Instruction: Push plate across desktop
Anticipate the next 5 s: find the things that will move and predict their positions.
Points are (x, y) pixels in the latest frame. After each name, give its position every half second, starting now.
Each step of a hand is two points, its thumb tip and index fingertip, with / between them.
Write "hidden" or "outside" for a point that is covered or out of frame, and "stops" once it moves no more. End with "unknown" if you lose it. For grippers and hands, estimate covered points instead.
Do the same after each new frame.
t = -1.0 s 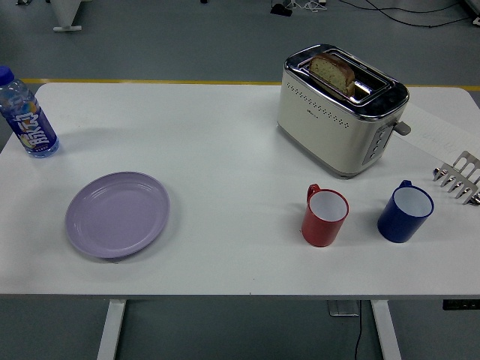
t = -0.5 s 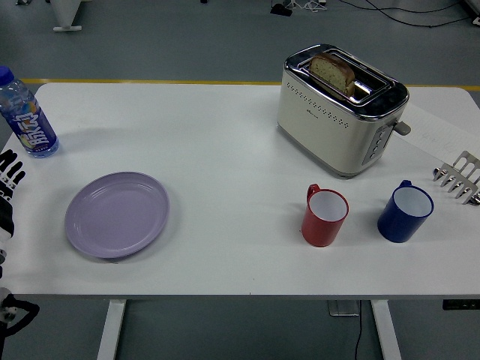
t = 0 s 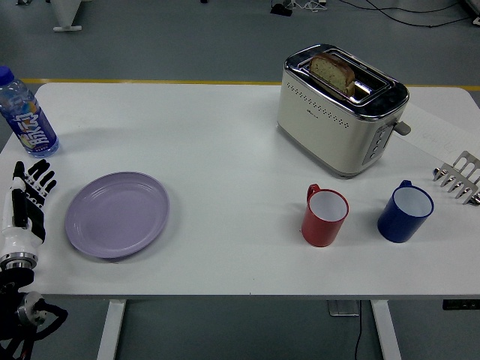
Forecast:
purple plate: (117, 214) (117, 214) (133, 212) (162, 213) (193, 222) (217, 231) (233, 239) (240, 244) stops
left black-and-white robot hand: (19, 163)/(43, 160) (43, 169)/(65, 167) (65, 169)/(88, 167) (97, 166)/(119, 165) (130, 166)/(154, 166) (158, 169)/(182, 170) (177, 175)/(201, 176) (180, 176)/(204, 178) (152, 164)/(177, 165) (82, 150)/(107, 149) (22, 147)/(36, 144)

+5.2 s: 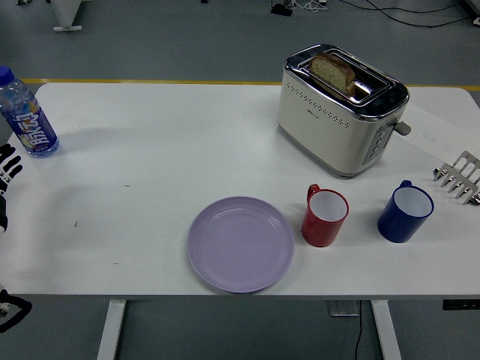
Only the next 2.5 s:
robot's left hand: (0, 152) outside outside outside outside outside

